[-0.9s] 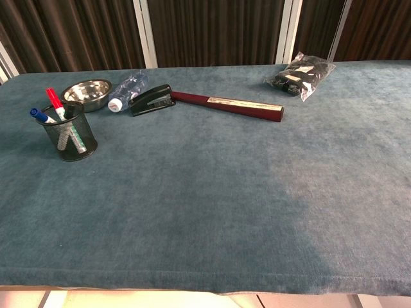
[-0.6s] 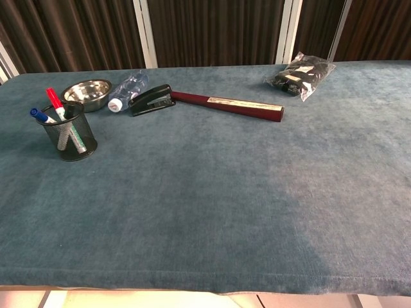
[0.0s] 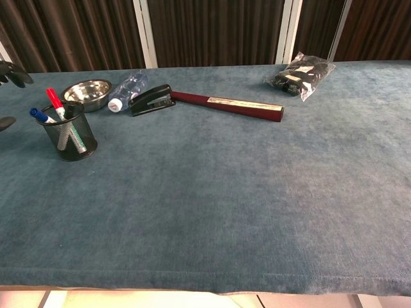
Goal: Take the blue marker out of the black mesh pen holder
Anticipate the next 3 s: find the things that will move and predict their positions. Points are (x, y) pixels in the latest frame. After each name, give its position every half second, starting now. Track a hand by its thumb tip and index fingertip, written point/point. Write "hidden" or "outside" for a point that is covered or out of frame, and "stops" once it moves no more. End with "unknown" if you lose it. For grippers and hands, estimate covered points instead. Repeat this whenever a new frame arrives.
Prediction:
blue marker: (57, 125) (57, 125) (57, 124) (43, 83) (104, 64) (152, 102) (165, 138)
left robot hand: (15, 119)/(32, 82) (37, 125)/(47, 106) (45, 117)/(51, 110) (28, 74)/(37, 68) (95, 56)/(102, 48) (152, 94)/(159, 88) (142, 102)/(155, 54)

